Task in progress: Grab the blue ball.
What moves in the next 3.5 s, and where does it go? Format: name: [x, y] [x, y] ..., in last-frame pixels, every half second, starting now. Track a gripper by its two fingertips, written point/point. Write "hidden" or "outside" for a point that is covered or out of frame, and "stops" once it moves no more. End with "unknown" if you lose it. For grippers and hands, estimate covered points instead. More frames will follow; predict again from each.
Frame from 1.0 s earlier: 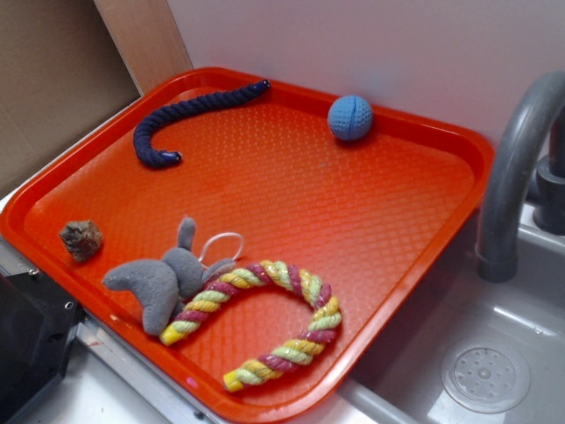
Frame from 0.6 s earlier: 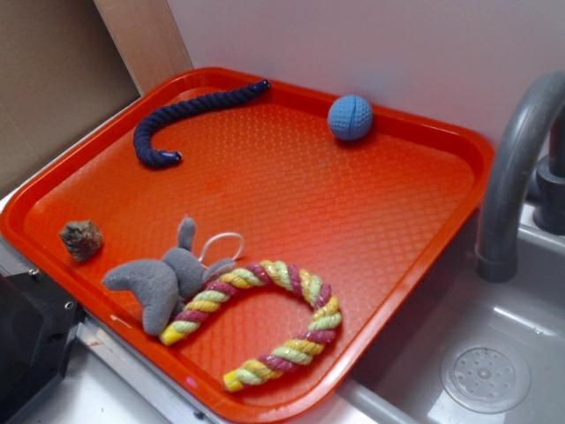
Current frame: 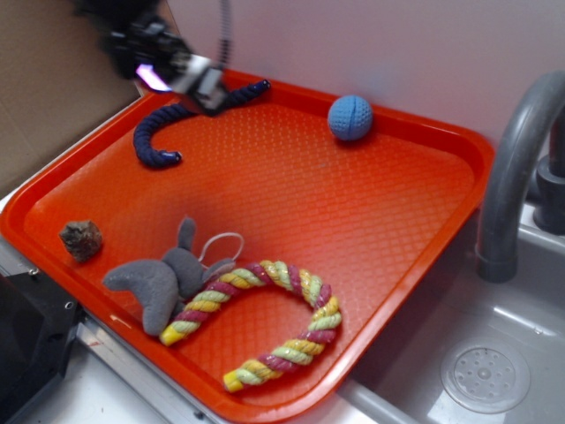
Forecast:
robot gripper: [175, 89]/[214, 112] [299, 108]/[367, 150] [320, 108]/[387, 158] [314, 112]/[377, 159] [308, 116]/[367, 159] [302, 120]/[357, 160] [188, 61]/[235, 89] [75, 0]/[115, 18]

